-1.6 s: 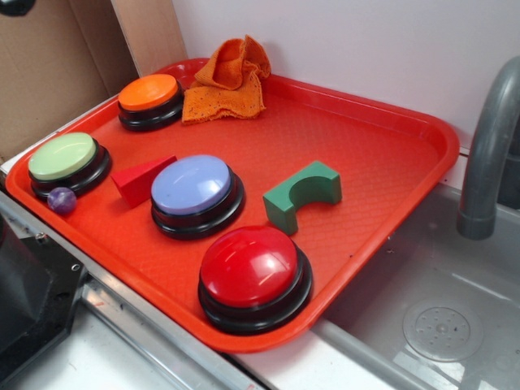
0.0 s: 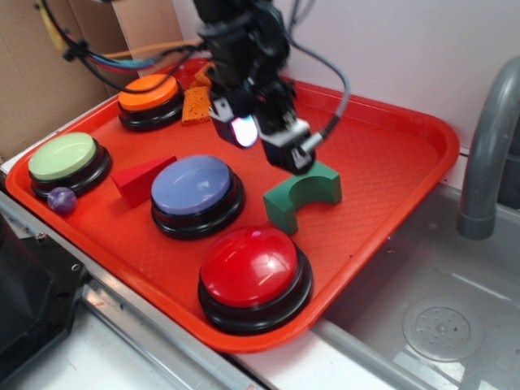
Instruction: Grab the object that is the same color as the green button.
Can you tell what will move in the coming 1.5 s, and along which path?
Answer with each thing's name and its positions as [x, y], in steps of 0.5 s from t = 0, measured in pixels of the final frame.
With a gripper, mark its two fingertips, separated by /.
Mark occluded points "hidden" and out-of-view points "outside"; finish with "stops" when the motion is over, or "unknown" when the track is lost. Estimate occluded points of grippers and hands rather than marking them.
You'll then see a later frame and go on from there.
green arch block: [301, 195] [300, 195] [296, 193] [280, 142]
robot's right gripper: [256, 145]/[301, 163] [281, 181]/[322, 208] [286, 184]/[309, 200] [262, 110]/[281, 120]

